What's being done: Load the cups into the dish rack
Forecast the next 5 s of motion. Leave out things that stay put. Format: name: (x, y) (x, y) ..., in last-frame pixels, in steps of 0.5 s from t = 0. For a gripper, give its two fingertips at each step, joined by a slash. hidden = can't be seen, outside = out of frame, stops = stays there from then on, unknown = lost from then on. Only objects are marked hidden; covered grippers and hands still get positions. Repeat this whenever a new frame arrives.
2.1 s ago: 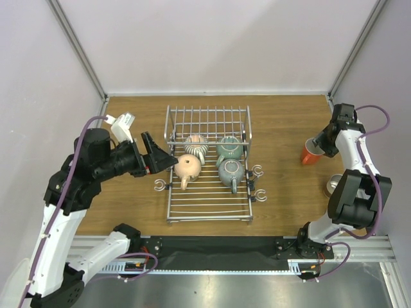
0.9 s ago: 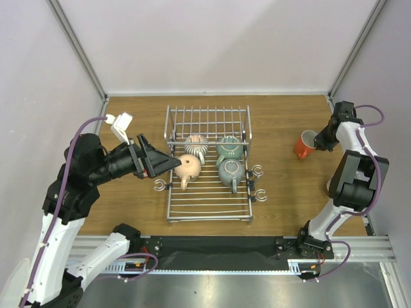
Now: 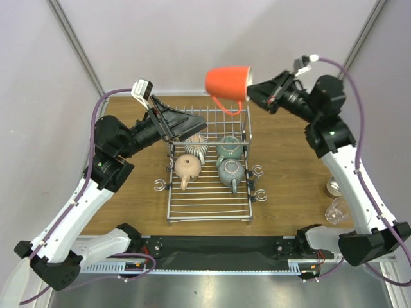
orange mug: (229, 85) (208, 97) (197, 117) (195, 167) (200, 186) (206, 185) (211, 173) (213, 166) stops
robot's left gripper: (206, 123)/(205, 118) (209, 120)/(209, 116) (205, 133)/(206, 133) (194, 187)/(196, 188) (194, 198)/(196, 199) (199, 193)/(201, 194) (202, 183)/(204, 184) (203, 177)/(205, 178) (204, 174)/(206, 175) (193, 174)/(205, 179) (198, 172)/(211, 179)
robot's right gripper: (242, 89)/(242, 89) (211, 107)/(211, 107) (220, 107)/(223, 116) (278, 115)/(285, 125) (280, 120)/(287, 129) (287, 122)/(294, 132) (287, 124)/(294, 134) (287, 126)/(294, 136) (287, 128)/(294, 137) (288, 129)/(295, 139) (309, 146)/(319, 157)

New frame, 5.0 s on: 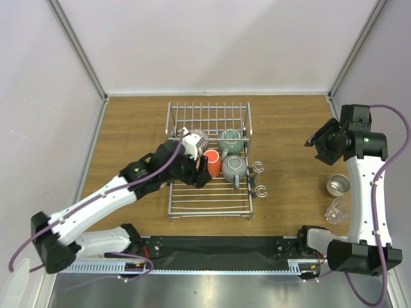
cream and brown metal cup: (336, 186) (336, 186) (336, 186) (335, 185) (314, 138) (248, 109) (220, 118) (206, 121) (202, 121) (197, 128) (192, 169)
robot's left gripper: (197, 171)/(211, 178) (204, 169)/(214, 180) (196, 162)/(205, 175) (191, 161)/(201, 174) (199, 153)/(211, 163) (196, 136)/(208, 139) (197, 129)/(207, 127) (193, 121)/(202, 119) (192, 120)/(201, 118) (187, 125)/(198, 125) (181, 169)/(196, 172)
robot's right gripper: (307, 144)/(317, 155) (327, 168)/(336, 177) (329, 170)/(337, 178) (330, 177)/(330, 177) (313, 130)/(313, 130) (255, 104)/(255, 104) (226, 117)/(226, 117) (217, 115)/(217, 115) (213, 116)/(213, 116) (213, 111)/(210, 121) (265, 117)/(271, 129)

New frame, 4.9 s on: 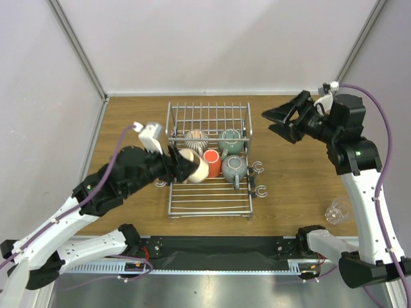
cream and brown metal cup: (193, 166) (185, 194) (186, 196) (186, 194) (186, 194) (185, 196) stops
robot's left gripper: (181, 161)/(197, 164) (176, 188)/(192, 191) (177, 190)/(194, 193) (176, 190)/(193, 191) (176, 190)/(192, 190) (176, 192)/(192, 192) (173, 197)/(194, 198) (169, 192)/(190, 194) (166, 168)/(184, 172) (163, 158)/(182, 166) (164, 156)/(183, 164)
robot's right gripper: (263, 114)/(269, 125) (265, 124)/(272, 135) (267, 127)/(274, 138) (267, 130)/(273, 142) (268, 130)/(274, 142) (269, 132)/(275, 144) (269, 133)/(276, 144) (280, 139)/(288, 152) (324, 172)/(332, 185) (332, 188)/(339, 199) (333, 193)/(338, 202)

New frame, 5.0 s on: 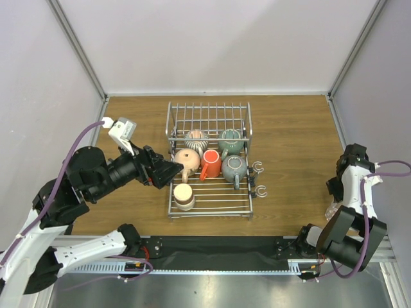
clear glass: (338, 210) (329, 193) (312, 118) (267, 88) (243, 104) (230, 114) (225, 118) (226, 129) (223, 167) (218, 187) (216, 194)
robot's left gripper: (164, 156)/(183, 164) (175, 154)/(192, 162) (199, 146)/(215, 153) (211, 126)/(220, 137) (220, 113)/(228, 124) (219, 112)/(228, 122) (219, 116)/(225, 123) (216, 125)/(227, 131) (215, 163)/(229, 174) (210, 185)/(223, 196) (213, 187)/(227, 198)
robot's right gripper: (333, 194)/(337, 202) (327, 183)/(327, 183) (315, 107)/(315, 107) (276, 82)/(276, 82) (253, 101)/(253, 101) (241, 111)/(241, 111) (236, 117)/(236, 117) (244, 111)/(245, 118) (273, 129)/(280, 141) (275, 130)/(282, 142) (278, 133)/(286, 145)

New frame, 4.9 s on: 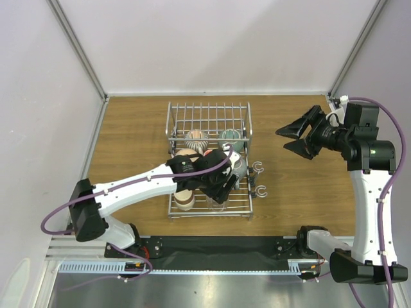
robot's left gripper: (212, 188)/(225, 199) (210, 186)/(223, 197) (206, 187)/(220, 196) (213, 186)/(227, 194) (211, 184)/(227, 194) (206, 181)/(225, 193) (206, 180)/(225, 192) (204, 176)/(223, 188) (206, 170)/(225, 181) (187, 158)/(201, 164) (179, 166)/(186, 168)
robot's right gripper: (277, 132)/(285, 144) (277, 138)/(285, 150) (277, 149)/(286, 162) (277, 152)/(286, 165) (276, 152)/(285, 165) (277, 150)/(284, 163) (277, 151)/(285, 164) (277, 152)/(285, 165) (275, 156)/(285, 170) (259, 169)/(278, 177) (264, 172)/(281, 182)

